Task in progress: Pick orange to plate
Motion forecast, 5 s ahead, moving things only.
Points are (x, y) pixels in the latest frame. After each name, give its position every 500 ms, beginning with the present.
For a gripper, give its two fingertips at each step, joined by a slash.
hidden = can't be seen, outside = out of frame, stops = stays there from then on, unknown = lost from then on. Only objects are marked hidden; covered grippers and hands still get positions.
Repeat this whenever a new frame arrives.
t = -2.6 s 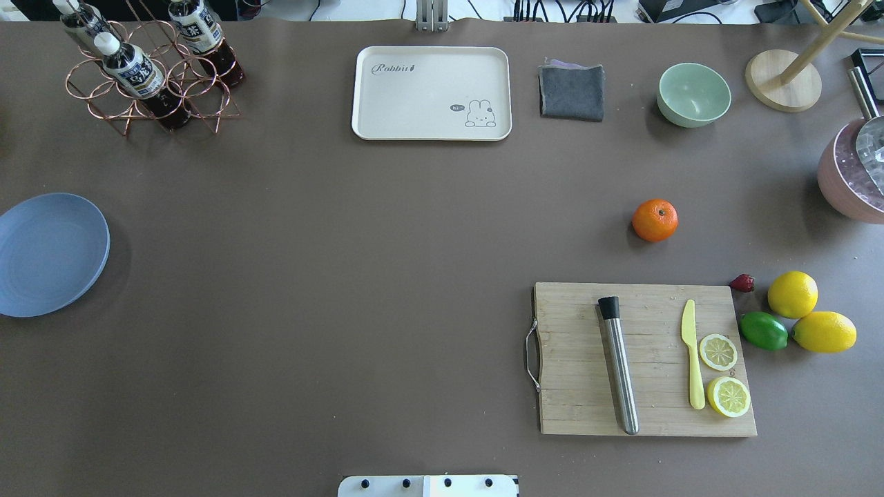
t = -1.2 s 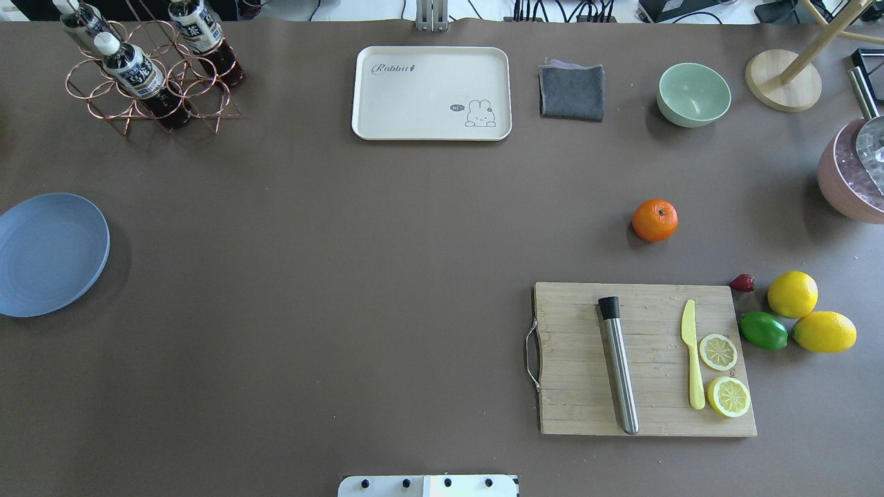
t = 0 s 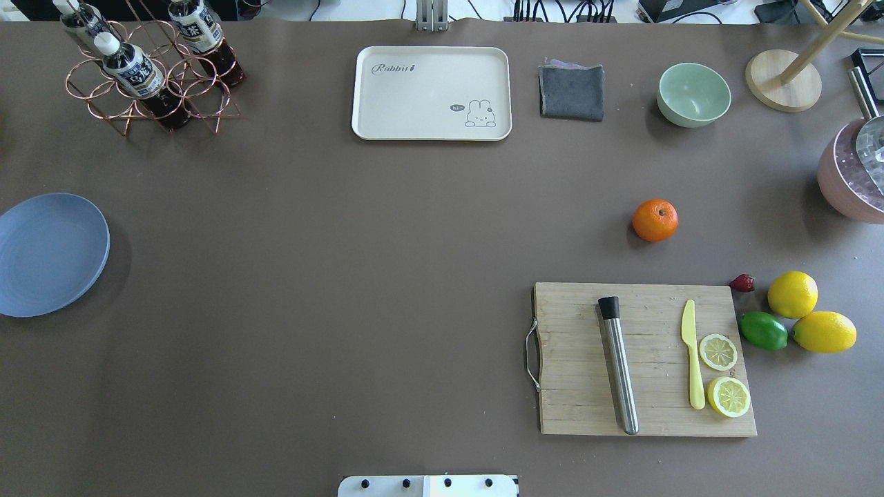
blue plate: (44, 255) (44, 255) (44, 255) (44, 255) (44, 255) (44, 255) (44, 255) (44, 255) (51, 252) (69, 241) (108, 222)
robot's left gripper: outside outside outside outside outside outside outside outside outside (0, 239)/(3, 239) (40, 216)/(42, 216)
robot's right gripper: outside outside outside outside outside outside (876, 201)/outside (858, 197)/outside (840, 198)/(872, 179) (831, 198)/(862, 178) (783, 191)/(822, 173)

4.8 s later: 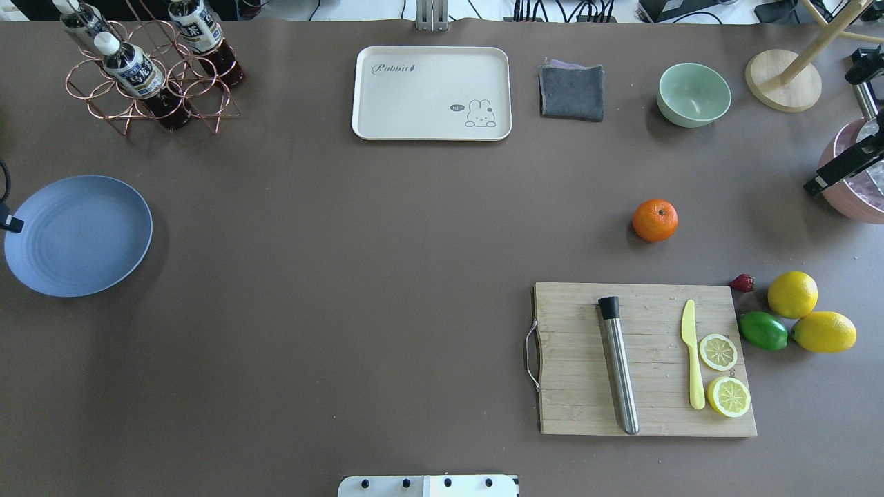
blue plate: (79, 236) (155, 214) (264, 231) (351, 267) (414, 301) (431, 314) (435, 319) stops
orange: (655, 220) (655, 220) (655, 220) (655, 220) (655, 220) (655, 220) (655, 221) (609, 231) (547, 244) (485, 258) (449, 296)
robot's left gripper: (17, 228)/(19, 228) (86, 218)/(87, 217) (192, 242)/(193, 241) (290, 276)/(292, 275) (356, 318)/(358, 317) (372, 335)/(374, 334) (373, 337)/(375, 337) (371, 337)/(377, 335) (310, 298)/(357, 281) (237, 241)/(286, 227) (209, 219)/(258, 206)
robot's right gripper: (812, 191)/(847, 173) (738, 195)/(780, 177) (679, 205)/(722, 185) (658, 204)/(700, 189) (644, 212)/(688, 198) (631, 226)/(675, 212) (635, 226)/(678, 212) (634, 225)/(671, 213) (577, 213)/(614, 205) (465, 259)/(506, 254) (424, 302)/(467, 295)

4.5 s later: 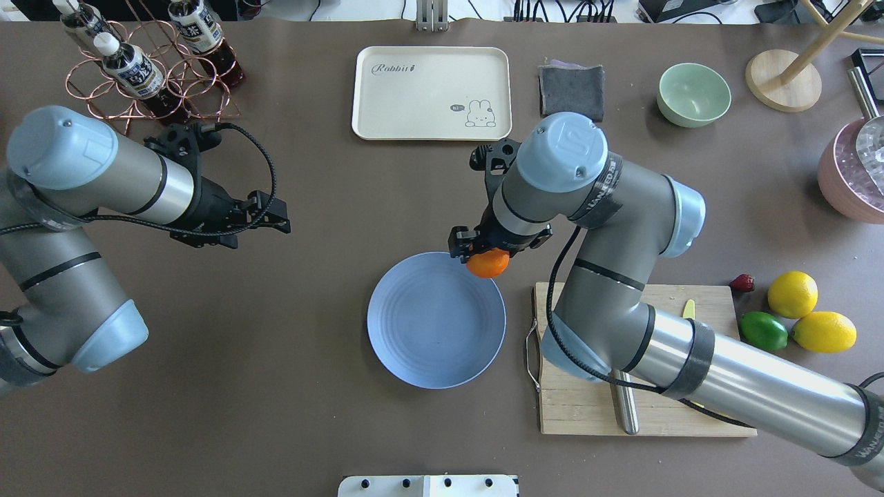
orange: (486, 257) (449, 296) (443, 307) (438, 315) stops
robot's left gripper: (239, 242)/(287, 228) (210, 219)/(258, 206) (208, 218)/(256, 206) (203, 219)/(251, 206) (140, 183)/(189, 174) outside/(17, 151) outside outside outside outside outside
robot's right gripper: (467, 258)/(508, 253) (425, 302)/(467, 295) (419, 316)/(461, 308) (412, 320)/(464, 309) (490, 237)/(543, 230) (690, 170)/(740, 158) (849, 193)/outside outside outside outside outside

